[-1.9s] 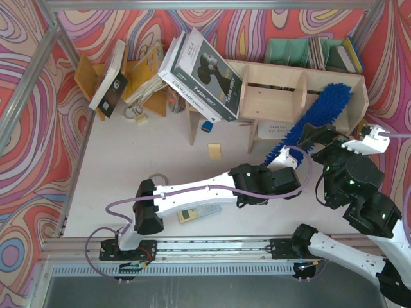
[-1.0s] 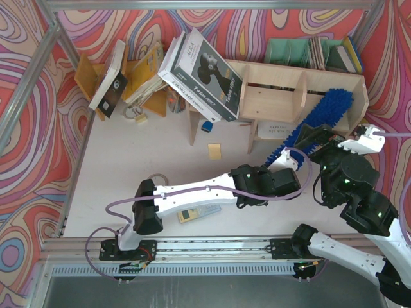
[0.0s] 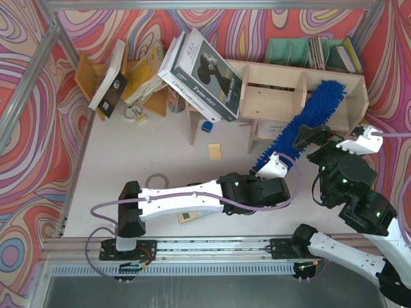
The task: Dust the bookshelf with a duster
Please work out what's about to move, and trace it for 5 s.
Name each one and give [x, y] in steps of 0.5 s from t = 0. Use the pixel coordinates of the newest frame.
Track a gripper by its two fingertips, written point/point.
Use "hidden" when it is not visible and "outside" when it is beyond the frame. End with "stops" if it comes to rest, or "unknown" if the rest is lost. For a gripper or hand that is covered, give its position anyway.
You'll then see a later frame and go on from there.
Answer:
blue fluffy duster: [293, 133] [287, 122] [283, 122] [283, 130] [295, 146] [310, 166] [303, 170] [296, 174] [289, 174] [278, 171] [270, 164]
robot's left gripper: [249, 188]/[254, 193] [244, 180]/[250, 184] [242, 184]/[247, 189] [240, 183]/[246, 188] [241, 189]/[246, 194] [256, 191]/[260, 197] [249, 194]/[252, 199] [242, 195]/[245, 200] [242, 191]/[246, 197] [226, 201]/[230, 207] [225, 195]/[230, 200]
robot's right gripper: [304, 126]/[330, 138] [304, 126]/[330, 138] [304, 126]/[330, 138] [305, 125]/[331, 137] [314, 116]/[340, 127] [308, 113]/[335, 124] [305, 116]/[332, 126] [305, 116]/[332, 127] [304, 117]/[330, 128] stops

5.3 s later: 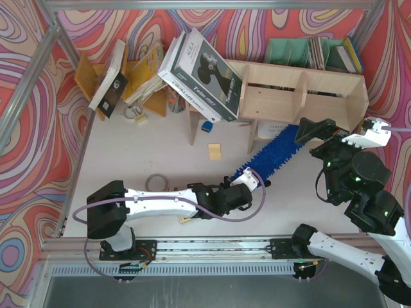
blue fluffy duster: [268, 158] [251, 154] [260, 153] [287, 153] [283, 163] [284, 166] [280, 164] [273, 161] [265, 158] [261, 151] [278, 154]
robot's left gripper: [226, 194]/[231, 199] [216, 193]/[221, 197] [217, 191]/[222, 195] [245, 189]/[249, 193] [237, 196]/[241, 201] [235, 195]/[239, 200] [239, 199]/[243, 205] [233, 204]/[236, 209] [220, 197]/[225, 202] [220, 192]/[225, 196] [235, 190]/[240, 195]

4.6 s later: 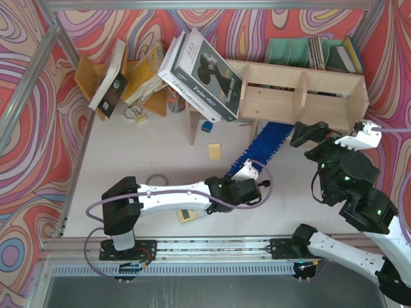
blue fluffy duster: [262, 148] [284, 155] [274, 150] [267, 145] [274, 144] [280, 144] [273, 141] [258, 136] [267, 135] [273, 135] [259, 134]
robot's left gripper: [223, 191]/[228, 195] [239, 192]/[243, 196] [240, 190]/[244, 195] [223, 188]/[228, 192] [237, 186]/[242, 190] [248, 188]/[253, 192] [234, 186]/[239, 190] [229, 184]/[235, 187] [238, 179]/[244, 182] [244, 179]/[249, 182] [228, 180]/[234, 183]

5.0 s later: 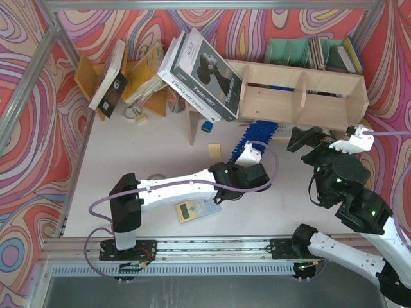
blue fluffy duster: [259, 134] [259, 138] [272, 147] [278, 155] [275, 156] [284, 159] [286, 170] [291, 174] [297, 166] [301, 156] [299, 158]
robot's left gripper: [228, 180]/[234, 183] [230, 183]/[236, 186] [231, 189]/[236, 192] [245, 197]/[249, 202] [233, 185]/[237, 189] [242, 193]/[246, 198] [240, 199]/[244, 205] [233, 198]/[235, 204] [244, 173]/[247, 180] [245, 175]/[247, 181] [242, 177]/[244, 183]

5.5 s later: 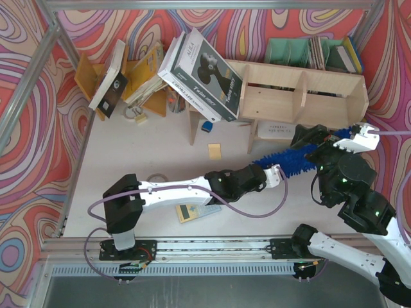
blue fluffy duster: [297, 160] [294, 167] [292, 175] [277, 180] [273, 179] [264, 169] [256, 163] [250, 162] [247, 163] [251, 163] [268, 163]
robot's left gripper: [244, 173]/[246, 178] [234, 188]/[235, 194] [236, 187]/[238, 193] [219, 195]/[221, 201] [216, 202]/[219, 208] [217, 195]/[220, 200] [211, 196]/[216, 200] [210, 198]/[214, 203] [203, 203]/[208, 207] [207, 203]/[212, 207] [227, 196]/[231, 201]

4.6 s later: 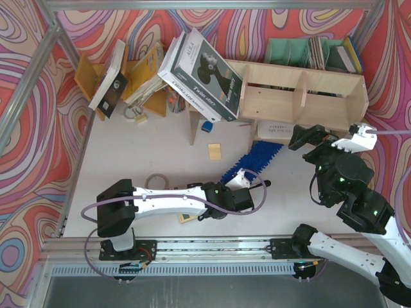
blue fluffy duster: [252, 162] [273, 164] [264, 164] [273, 164] [274, 164] [274, 163] [287, 166] [287, 167] [289, 162] [287, 167] [287, 171]
robot's left gripper: [212, 201]/[216, 205] [229, 196]/[233, 201] [211, 199]/[216, 203] [237, 194]/[241, 198] [221, 197]/[225, 201] [234, 193]/[238, 198] [241, 193]/[244, 198] [238, 197]/[241, 202] [241, 188]/[245, 193] [238, 196]/[241, 201] [235, 197]/[238, 203]

